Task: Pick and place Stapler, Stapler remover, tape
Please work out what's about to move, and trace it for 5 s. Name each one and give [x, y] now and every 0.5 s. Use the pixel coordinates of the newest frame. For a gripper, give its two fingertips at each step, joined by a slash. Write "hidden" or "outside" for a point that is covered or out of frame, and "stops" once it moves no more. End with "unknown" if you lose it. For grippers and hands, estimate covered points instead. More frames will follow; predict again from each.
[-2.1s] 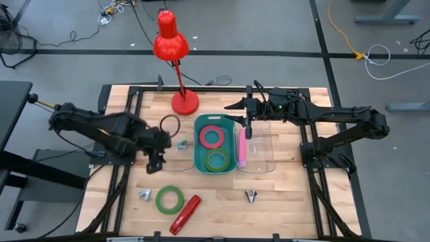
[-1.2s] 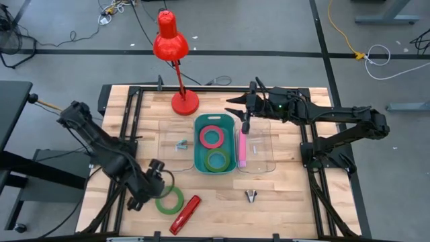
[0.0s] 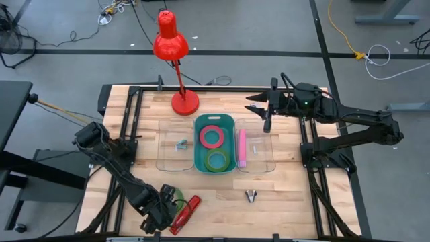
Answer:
green tape roll: [169, 200] [169, 200] [169, 200] [169, 200] [170, 200] [173, 196] [176, 185] [184, 165] [202, 141] [210, 132] [213, 135]
robot's left gripper: [168, 206]/[161, 220] [164, 203]/[156, 217] [168, 202]/[161, 214] [166, 207]/[162, 214] [165, 209]/[163, 214] [169, 209]/[167, 213] [169, 197]/[166, 202] [179, 175]/[176, 180] [202, 150]/[201, 156] [210, 138]/[210, 143] [215, 146]/[215, 151]
robot's right gripper: [245, 106]/[246, 98] [244, 112]/[245, 105] [245, 112]/[245, 105] [245, 113]/[245, 106] [245, 113]/[245, 106] [245, 113]/[245, 106] [245, 113]/[245, 106] [245, 115]/[245, 109] [245, 117]/[246, 110] [250, 110]/[251, 106] [251, 112]/[252, 107]

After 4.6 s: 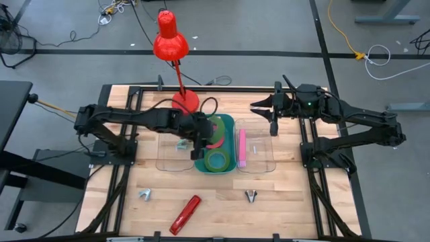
green tape roll: [211, 130] [213, 136] [215, 142] [216, 145] [217, 146] stops
robot's left gripper: [212, 140]/[212, 145] [216, 147]/[216, 152] [216, 151]/[216, 155] [217, 150]/[217, 158] [226, 136]/[227, 147] [221, 120]/[223, 128] [224, 107]/[226, 115] [220, 105]/[224, 113] [213, 112]/[217, 120] [197, 97]/[202, 105] [192, 94]/[197, 102]
robot's right gripper: [251, 110]/[251, 105] [251, 112]/[252, 108] [252, 114]/[253, 109] [252, 114]/[253, 109] [252, 114]/[253, 110] [257, 106]/[258, 102] [260, 95]/[262, 91] [257, 91]/[259, 87] [257, 96]/[259, 88] [255, 101]/[257, 95] [255, 105]/[256, 99]

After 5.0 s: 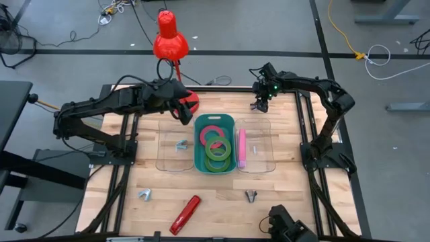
purple staple remover: [255, 106] [255, 106] [255, 106] [255, 106] [255, 106] [253, 102] [250, 95] [248, 89] [246, 91] [245, 98] [242, 106]
robot's left gripper: [192, 94]/[197, 102] [192, 94]/[197, 102] [192, 94]/[197, 102] [191, 95]/[197, 102] [191, 95]/[196, 103] [191, 95]/[196, 103] [196, 92]/[201, 100] [200, 92]/[205, 100] [203, 96]/[207, 104] [215, 90]/[218, 100] [226, 99]/[227, 110]
robot's right gripper: [255, 105]/[256, 99] [253, 104]/[254, 98] [253, 106]/[254, 100] [252, 104]/[253, 102] [253, 104]/[253, 103] [253, 97]/[253, 97] [249, 88]/[249, 88] [247, 82]/[247, 82] [249, 88]/[249, 88] [246, 94]/[246, 94] [244, 104]/[244, 104]

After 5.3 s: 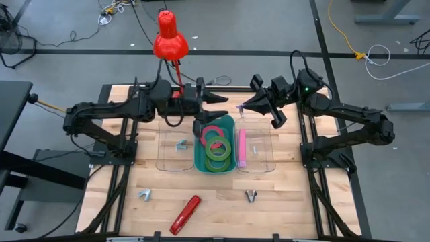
robot's right gripper: [243, 106]/[243, 106] [240, 106]/[240, 106] [234, 108]/[234, 108] stops

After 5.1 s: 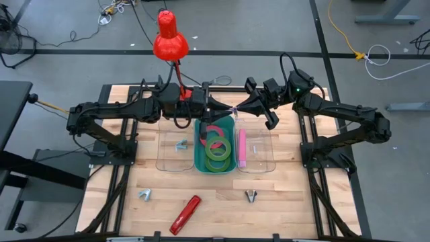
purple staple remover: [234, 112] [234, 112] [234, 112] [234, 112] [227, 110] [204, 129] [185, 143] [182, 145] [179, 151] [179, 153] [177, 156]
robot's left gripper: [232, 108]/[232, 112] [232, 107]/[232, 111] [232, 110]/[232, 110] [232, 110]/[232, 111] [225, 108]/[225, 108] [205, 117]/[205, 117] [185, 139]/[185, 139] [183, 142]/[183, 142] [181, 148]/[181, 148] [180, 149]/[180, 149] [178, 153]/[178, 153]
robot's right gripper: [236, 108]/[236, 108] [236, 108]/[236, 108] [236, 109]/[236, 109] [237, 110]/[235, 107] [243, 110]/[239, 104] [244, 110]/[242, 105] [243, 111]/[241, 108] [246, 105]/[246, 105] [261, 105]/[261, 105] stops

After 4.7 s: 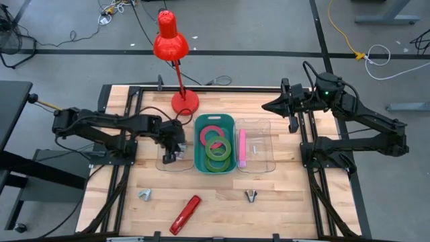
robot's left gripper: [180, 151]/[180, 151] [177, 154]/[177, 154] [177, 153]/[177, 154] [179, 149]/[179, 154] [183, 143]/[184, 150] [174, 163]/[173, 171] [159, 183]/[158, 191] [148, 180]/[150, 188] [143, 179]/[149, 191] [141, 186]/[148, 197] [135, 190]/[141, 200]

